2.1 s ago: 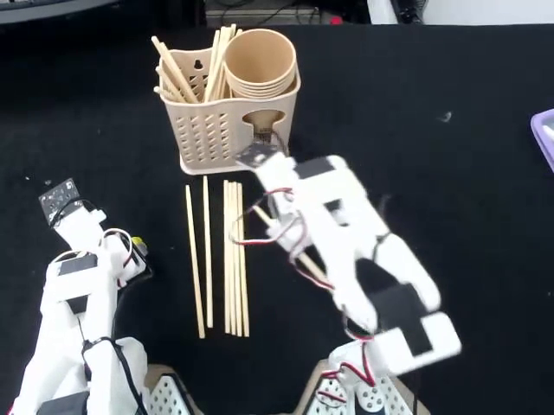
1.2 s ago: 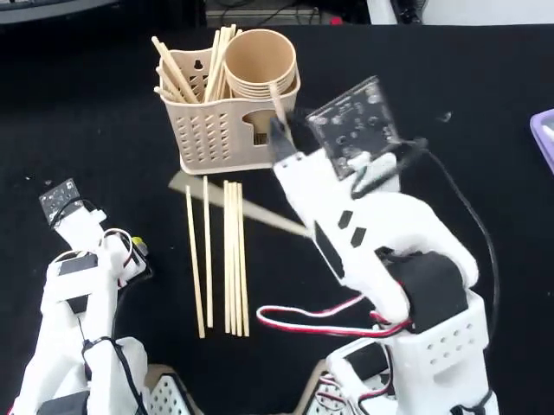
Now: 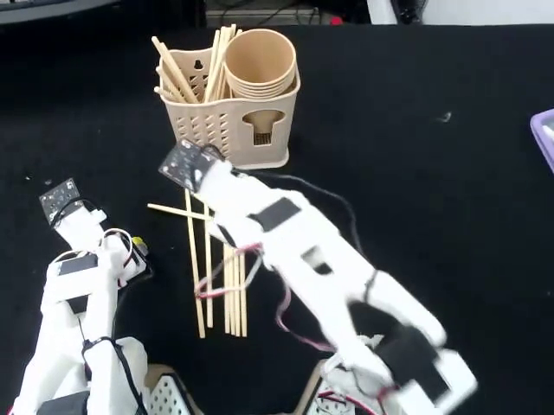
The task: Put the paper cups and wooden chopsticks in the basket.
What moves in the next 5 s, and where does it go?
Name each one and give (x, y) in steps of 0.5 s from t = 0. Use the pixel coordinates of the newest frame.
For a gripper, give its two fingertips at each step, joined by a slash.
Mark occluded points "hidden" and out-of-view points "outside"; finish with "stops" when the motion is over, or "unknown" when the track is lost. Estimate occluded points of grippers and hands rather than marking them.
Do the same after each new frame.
wooden chopstick: (221, 221) (220, 223) (221, 221) (221, 223) (222, 223) (217, 214) (232, 224) (257, 230) (268, 227) (246, 236) (233, 207)
wooden chopstick: (253, 233) (245, 245) (250, 254) (251, 255) (258, 247) (256, 242) (256, 243) (256, 243) (256, 243) (257, 245) (249, 223)
right gripper: (238, 231)/(247, 222) (235, 246)/(245, 233) (234, 254)/(249, 224) (235, 254)/(249, 224) (241, 241)/(248, 230) (244, 234)/(250, 225) (246, 242)/(255, 230) (250, 247)/(264, 227) (260, 252)/(274, 224) (258, 248)/(264, 239) (252, 228)/(259, 218)

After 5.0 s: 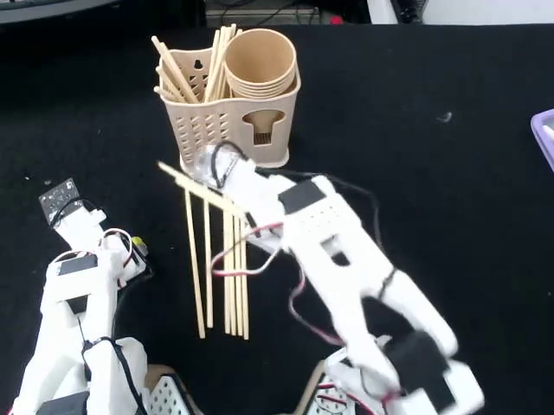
wooden chopstick: (233, 207) (193, 101) (179, 60) (168, 57) (184, 101) (187, 105) (187, 103) (186, 93) (185, 84) (183, 95) (182, 100)
wooden chopstick: (249, 223) (198, 98) (183, 56) (182, 52) (207, 62) (209, 64) (208, 62) (207, 54) (207, 46) (207, 57) (206, 64)
beige plastic basket: (230, 112) (230, 112) (230, 112) (230, 112) (230, 112) (230, 112) (230, 111) (229, 103) (227, 96) (226, 105) (226, 109)
stack of paper cups: (260, 76) (260, 76) (260, 76) (260, 76) (260, 76) (260, 76) (260, 75) (258, 66) (256, 62) (256, 73) (256, 76)
right gripper: (252, 228)/(259, 218) (179, 95)/(198, 87) (159, 46)/(179, 41) (162, 41)/(187, 33) (185, 58)/(216, 47) (225, 190)/(254, 177) (235, 218)/(264, 206) (218, 217)/(247, 207) (218, 222)/(245, 210) (222, 229)/(249, 216) (251, 218)/(279, 202)

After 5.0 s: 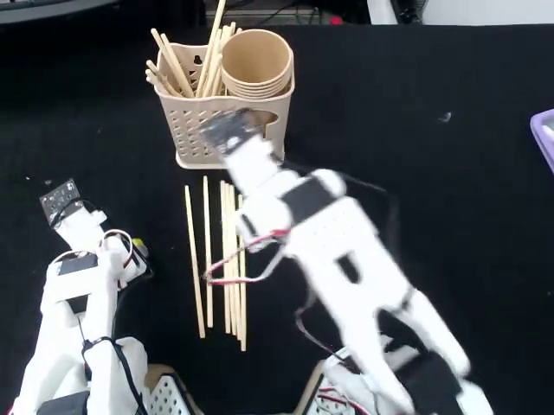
wooden chopstick: (195, 262) (195, 262) (195, 262) (195, 262) (185, 263) (185, 263) (175, 262) stops
wooden chopstick: (208, 252) (208, 252) (208, 252) (208, 252) (208, 252) (201, 253) (184, 247) (180, 259) (184, 252) (186, 249) (199, 245)
wooden chopstick: (225, 257) (225, 257) (225, 257) (225, 257) (225, 257) (203, 258) (180, 256) (187, 258) (183, 257) (186, 249) (203, 240)
wooden chopstick: (230, 259) (230, 259) (230, 259) (230, 259) (230, 259) (205, 261) (172, 265) (189, 264) (185, 260) (187, 252) (205, 242)
wooden chopstick: (235, 262) (235, 262) (235, 262) (235, 262) (235, 262) (207, 264) (192, 253) (200, 256) stops
wooden chopstick: (242, 272) (242, 272) (242, 272) (242, 272) (241, 272) (207, 277) (197, 259) (204, 262) stops
left gripper: (114, 255)/(138, 243) (153, 243)/(216, 246) (183, 259)/(253, 261) (191, 275)/(255, 267) (186, 276)/(250, 272) (191, 276)/(212, 278) (177, 258)/(190, 265) (181, 263)/(198, 272) (178, 259)/(191, 268) (180, 250)/(191, 262) (188, 241)/(198, 259)
right gripper: (251, 218)/(279, 202) (364, 234)/(396, 235) (390, 239)/(422, 245) stops

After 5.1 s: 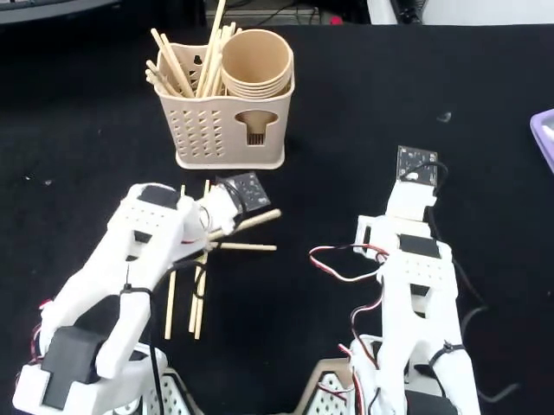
wooden chopstick: (203, 245) (207, 248) (205, 238) (204, 229) (198, 207) stops
wooden chopstick: (208, 238) (210, 241) (210, 244) (210, 246) (212, 247) (210, 165) (177, 89) (130, 26) (164, 41) (171, 41) (170, 35)
wooden chopstick: (209, 239) (211, 243) (211, 245) (211, 248) (214, 249) (212, 168) (180, 92) (132, 29) (167, 43) (174, 43) (172, 36)
left gripper: (190, 239)/(200, 259) (190, 241)/(201, 263) (191, 243)/(200, 263) (192, 246)/(200, 263) (192, 247)/(199, 261) (183, 187)/(191, 195) (154, 104)/(165, 105) (114, 12)/(126, 7) (155, 34)/(166, 29) (160, 29)/(171, 25) (155, 12)/(169, 9)

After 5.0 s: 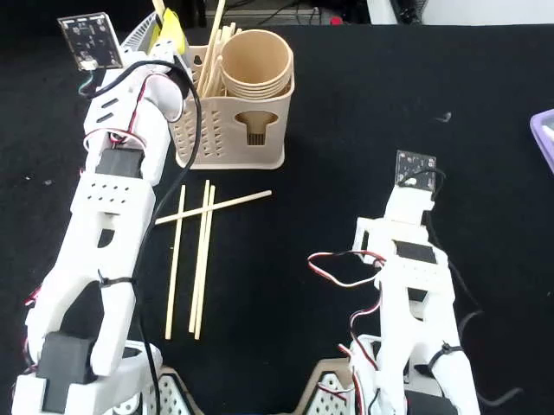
wooden chopstick: (206, 64) (204, 75) (202, 86) stops
wooden chopstick: (170, 35) (174, 62) (178, 89) (179, 100) stops
wooden chopstick: (172, 36) (176, 63) (180, 89) (182, 99) stops
left gripper: (155, 12)/(169, 9) (141, 11)/(162, 5) (128, 11)/(156, 2) (115, 62)/(150, 53) (135, 215)/(176, 222) (156, 223)/(186, 242) (160, 225)/(181, 248) (151, 211)/(170, 233) (144, 209)/(162, 230) (145, 214)/(159, 232) (146, 218)/(159, 233)

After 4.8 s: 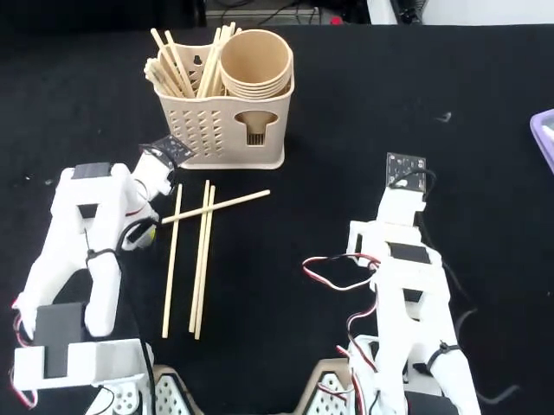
wooden chopstick: (172, 260) (172, 260) (172, 260) (172, 260) (173, 260) (173, 260) (173, 260) (173, 260) (172, 259) (172, 248) (172, 234)
wooden chopstick: (198, 211) (198, 211) (197, 223) (196, 234) (197, 249) (198, 254) (198, 254) (198, 253) (198, 253) (191, 244) (183, 232)
wooden chopstick: (205, 262) (205, 262) (205, 262) (205, 262) (205, 262) (205, 262) (205, 262) (205, 262) (204, 261) (212, 263) (221, 266)
left gripper: (144, 220)/(154, 233) (151, 215)/(165, 232) (145, 232)/(159, 250) (139, 249)/(152, 268) (137, 262)/(152, 288) (150, 255)/(173, 276) (162, 252)/(188, 270) (168, 258)/(191, 274) (170, 258)/(186, 269) (170, 249)/(182, 258) (169, 238)/(179, 247)

